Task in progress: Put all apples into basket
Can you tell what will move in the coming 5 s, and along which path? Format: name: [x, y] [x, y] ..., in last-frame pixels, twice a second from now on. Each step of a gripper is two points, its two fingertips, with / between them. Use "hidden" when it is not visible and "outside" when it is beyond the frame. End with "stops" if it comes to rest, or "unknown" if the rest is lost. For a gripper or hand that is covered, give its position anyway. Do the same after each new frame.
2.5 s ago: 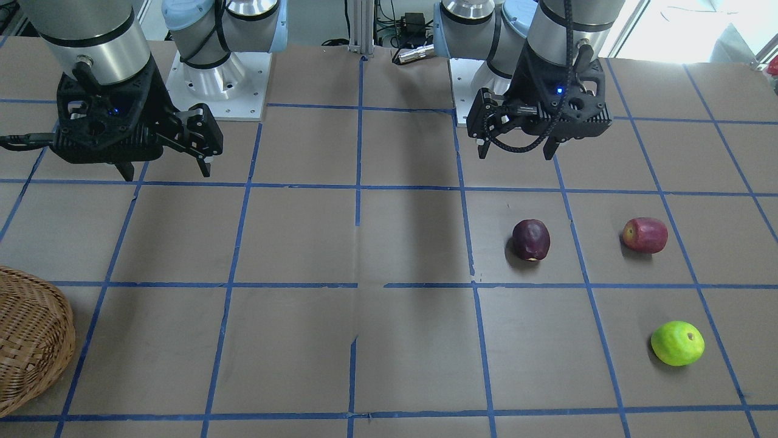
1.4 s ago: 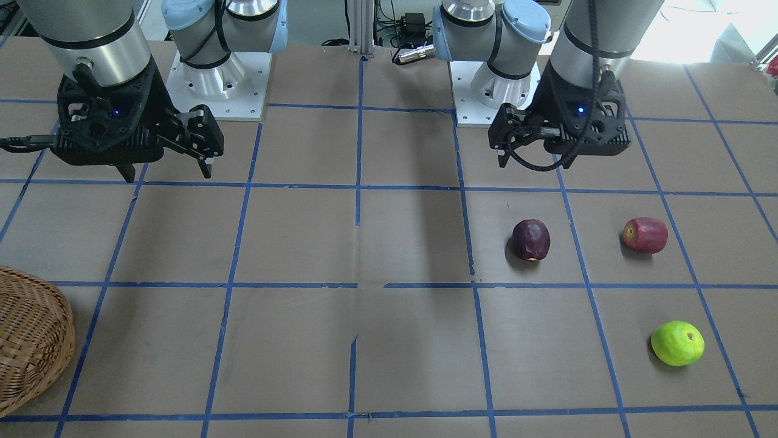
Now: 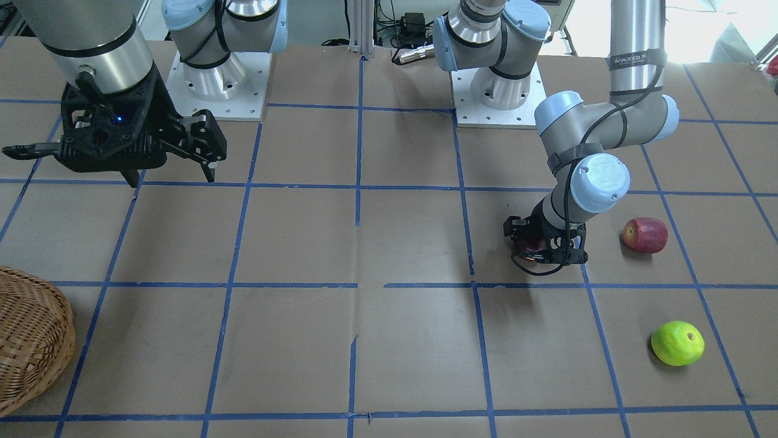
dark purple apple: [530, 240] [473, 248] [415, 256] [370, 262] [363, 265] [356, 268] stops
robot's left gripper: [546, 236]/[511, 236] [531, 240]/[500, 244] [413, 250]/[381, 255] [377, 259]/[338, 264] [413, 257]/[371, 266] [518, 216]/[472, 222] [636, 192]/[590, 192] [671, 229]/[628, 221] [670, 242]/[630, 233] [665, 240]/[626, 231] [657, 240]/[628, 234]
robot's right gripper: [209, 180]/[140, 184] [209, 181]/[141, 186] [206, 183]/[137, 188] [205, 183]/[135, 187] [205, 181]/[135, 186] [211, 186]/[143, 189] [312, 248]/[255, 250] [369, 263]/[321, 263] [377, 276]/[332, 276] [377, 269]/[337, 270] [348, 272]/[310, 273]

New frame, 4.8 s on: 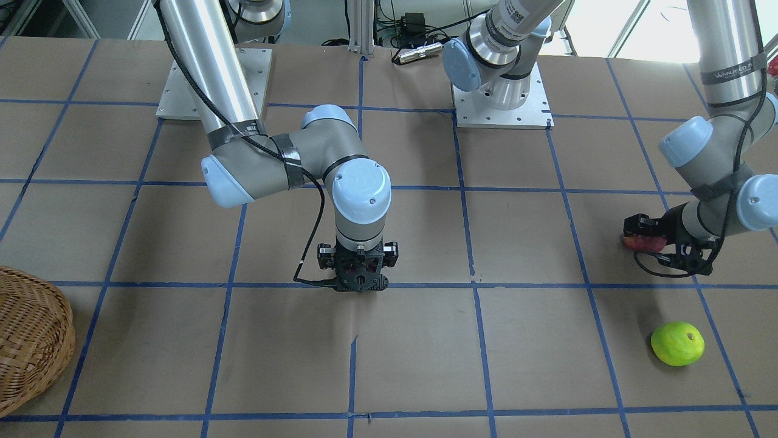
red apple: [644, 235] [609, 237] [568, 241] [461, 255] [370, 268] [365, 273] [363, 274] [363, 274] [363, 274] [363, 274] [321, 280]
robot's left gripper: [660, 241]/[625, 233] [654, 240]/[626, 236] [573, 242]/[545, 246] [437, 248]/[408, 258] [379, 263]/[351, 271] [384, 264]/[342, 275] [465, 261]/[421, 274] [596, 269]/[549, 274] [675, 308]/[626, 307] [707, 335]/[659, 325] [703, 340]/[658, 331]
robot's right gripper: [370, 270]/[334, 271] [227, 284]/[181, 284] outside outside outside outside [91, 315]/[24, 334] [302, 275]/[248, 299] [367, 247]/[324, 271] [382, 253]/[347, 280] [377, 259]/[343, 284]

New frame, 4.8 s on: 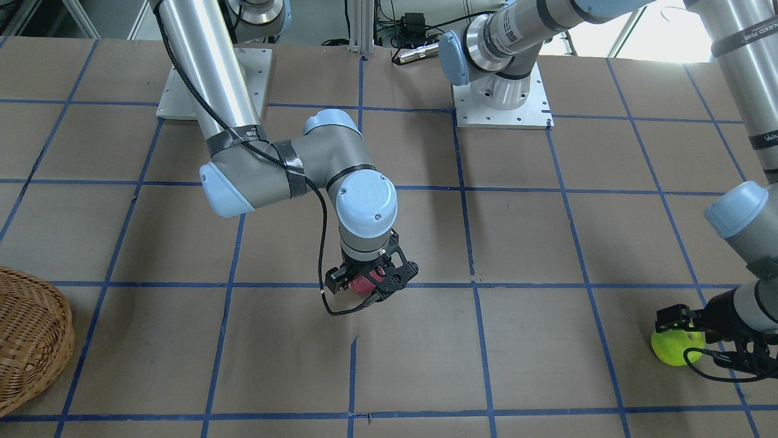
red apple: [363, 274] [251, 291] [139, 309] [27, 327] hidden hidden hidden hidden hidden hidden hidden
green apple: [677, 343] [680, 338] [683, 333] [686, 329] [577, 305] [466, 282] [374, 279] [368, 280] [367, 282] [366, 283] [360, 286]
robot's left gripper: [705, 338]/[659, 328] [699, 344]/[654, 334] [695, 343]/[654, 335] [696, 329]/[659, 323] [627, 293]/[589, 292] [475, 271]/[438, 280] [389, 267]/[354, 277] [384, 269]/[343, 281] [419, 229]/[372, 238] [484, 157]/[431, 153] [530, 149]/[475, 147]
robot's right gripper: [378, 257]/[344, 284] [373, 264]/[342, 285] [305, 281]/[269, 292] [68, 316]/[24, 322] outside outside outside [43, 305]/outside [172, 305]/[114, 316] [317, 298]/[266, 305] [389, 286]/[343, 288]

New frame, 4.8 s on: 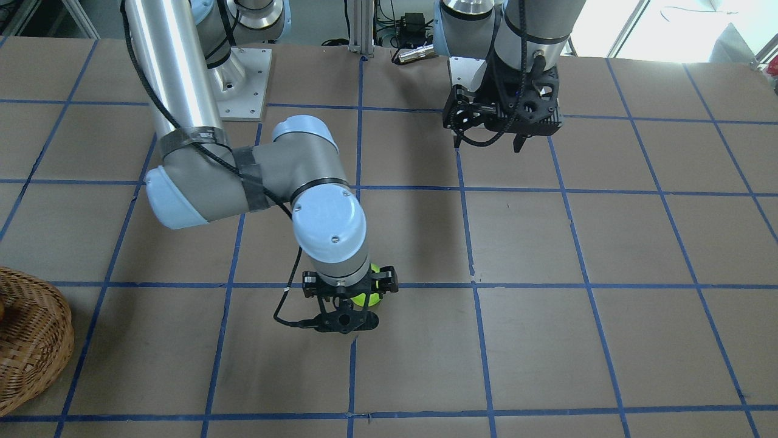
green apple: [366, 283] [350, 289] [335, 295] [297, 303] [193, 320] [88, 336] [7, 350] stops
robot's left gripper: [513, 149]/[459, 145] [538, 150]/[483, 149] stops
robot's right gripper: [377, 292]/[329, 295] [390, 282]/[346, 283] [387, 284]/[348, 285] [310, 303]/[265, 300] [83, 333]/[27, 336] [2, 333]/outside outside [74, 246]/[6, 254] [215, 147]/[151, 157] [211, 162]/[144, 166] [210, 163]/[142, 165]

